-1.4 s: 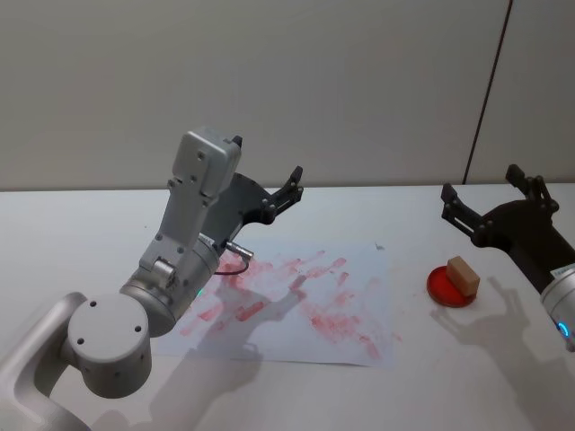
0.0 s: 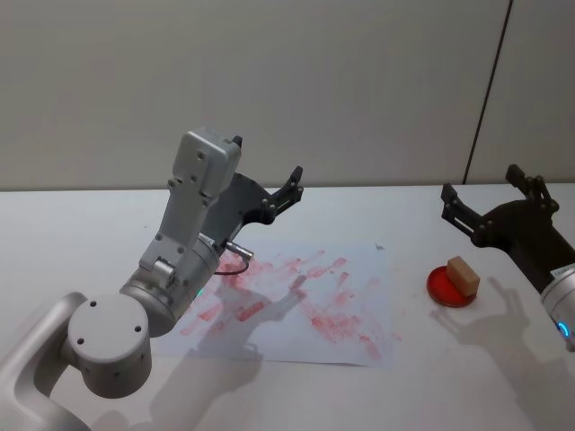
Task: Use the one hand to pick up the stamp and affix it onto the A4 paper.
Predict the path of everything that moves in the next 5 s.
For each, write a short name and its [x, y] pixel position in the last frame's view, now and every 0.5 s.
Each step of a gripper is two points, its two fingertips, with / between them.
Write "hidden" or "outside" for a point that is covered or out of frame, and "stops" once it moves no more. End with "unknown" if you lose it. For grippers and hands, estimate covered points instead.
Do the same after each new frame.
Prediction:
wooden stamp: [463, 276] [463, 276] [463, 276] [463, 276] [463, 276] [463, 276] [462, 276] [460, 277] [447, 252] [391, 231] [371, 250]
robot's right gripper: [446, 193]/[507, 174] [452, 205]/[513, 186] [458, 240]/[519, 222] [445, 258]/[503, 240] [436, 272]/[490, 252] [432, 280]/[484, 260] [440, 279]/[472, 266] [451, 276]/[463, 272] [438, 253]/[450, 248] [379, 230]/[391, 224] [334, 261]/[345, 255]

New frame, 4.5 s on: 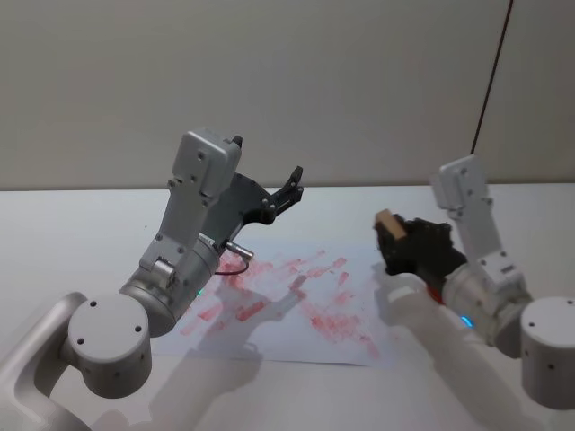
wooden stamp: [391, 231] [371, 250] [351, 269] [331, 288] [359, 244] [406, 229] [453, 251] [461, 265] [466, 273] stops
robot's right gripper: [379, 230]/[391, 224] [334, 261]/[345, 255] [324, 293]/[334, 287] [321, 295]/[332, 289] [327, 243]/[338, 238] [398, 223]/[410, 220] [454, 260]/[466, 258] [459, 274]/[470, 271] [447, 279]/[477, 271] [437, 283]/[487, 269] [437, 283]/[487, 269]

